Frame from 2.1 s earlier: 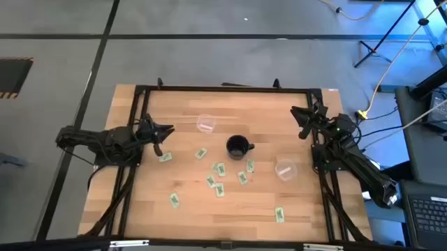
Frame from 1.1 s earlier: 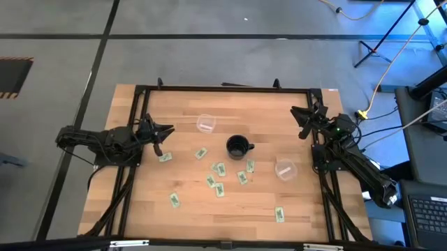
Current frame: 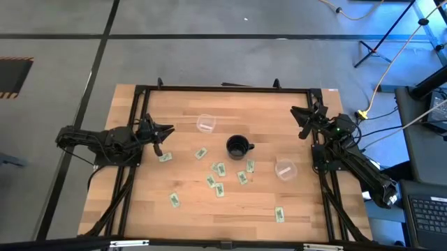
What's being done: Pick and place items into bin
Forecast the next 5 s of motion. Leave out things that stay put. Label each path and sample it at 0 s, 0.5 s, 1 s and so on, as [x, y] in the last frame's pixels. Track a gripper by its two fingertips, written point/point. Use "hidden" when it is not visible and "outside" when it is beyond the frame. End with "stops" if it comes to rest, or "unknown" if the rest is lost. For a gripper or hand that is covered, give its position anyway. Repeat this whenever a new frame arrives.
robot's left gripper: [174, 126]/[175, 129] [174, 126]/[175, 129] [174, 126]/[175, 129] [174, 126]/[175, 129] [174, 126]/[175, 129] [174, 126]/[175, 128] [174, 128]/[175, 131] [174, 127]/[175, 130] [175, 135]/[176, 141] [168, 148]/[170, 153] [167, 147]/[170, 152]

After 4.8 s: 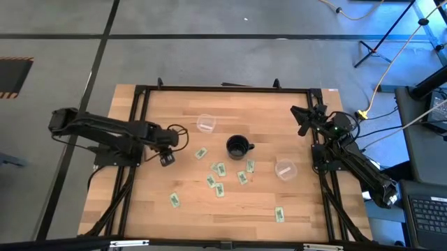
small green toy banknote: hidden [166, 157] [166, 157] [166, 156] hidden hidden hidden hidden [207, 126] stops
robot's left gripper: [169, 148]/[171, 153] [167, 150]/[170, 155] [168, 152]/[170, 156] [169, 153]/[170, 154] [174, 152]/[174, 152] [200, 133]/[200, 133] [211, 118]/[211, 118] [209, 120]/[209, 120] [207, 116]/[208, 119] [199, 139]/[198, 144] [198, 151]/[195, 157]

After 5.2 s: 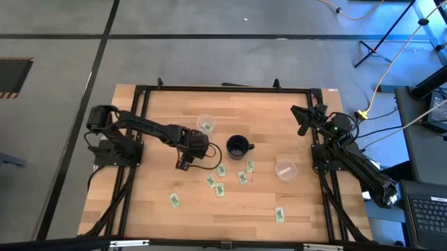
robot's left gripper: [197, 151]/[194, 158] [196, 151]/[194, 156] [199, 153]/[196, 159] [198, 156]/[196, 161] [199, 157]/[198, 159] [196, 156]/[196, 156] [203, 133]/[203, 133] [202, 125]/[202, 125] [202, 124]/[202, 125] [203, 125]/[202, 129] [193, 157]/[190, 163]

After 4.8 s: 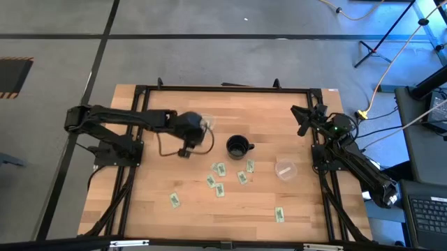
small green toy banknote: [175, 200] [175, 200] [175, 200] [175, 200] [175, 200] [175, 200] [175, 199] [176, 196] [192, 158] [204, 128] [207, 121]
robot's left gripper: [203, 140]/[201, 145] [183, 173]/[181, 178] [180, 185]/[177, 191] [179, 191]/[177, 196] [178, 191]/[176, 197] [176, 193]/[174, 198] [176, 195]/[175, 197] [176, 195]/[176, 195] [187, 171]/[187, 171] [205, 121]/[205, 121] [206, 117]/[206, 117]

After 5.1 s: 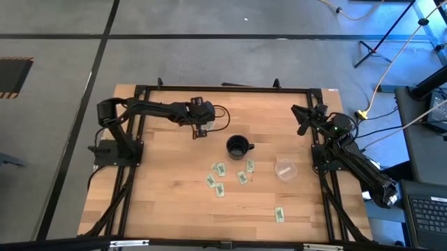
small green toy banknote: [211, 181] [211, 181] [211, 181] [211, 181] [211, 181] [211, 181] [211, 181] [210, 173] [208, 160] [207, 147] [206, 133]
robot's left gripper: [206, 117]/[206, 117] [207, 111]/[207, 115] [211, 148]/[209, 153] [213, 166]/[210, 172] [213, 171]/[211, 176] [212, 174]/[210, 178] [212, 177]/[210, 181] [211, 178]/[210, 180] [207, 173]/[207, 173] [206, 126]/[206, 126] [204, 120]/[204, 121]

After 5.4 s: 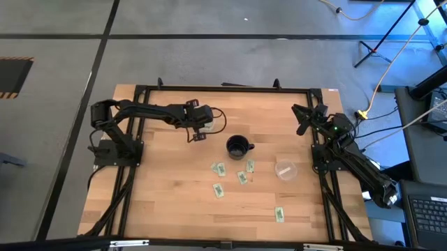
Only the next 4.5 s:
robot's left gripper: [202, 119]/[203, 120] [206, 117]/[207, 122] [216, 144]/[216, 151] [220, 155]/[222, 161] [220, 164]/[221, 169] [220, 164]/[221, 169] [220, 165]/[221, 168] [221, 168]/[222, 170] [224, 168]/[224, 171] [224, 167]/[224, 172]

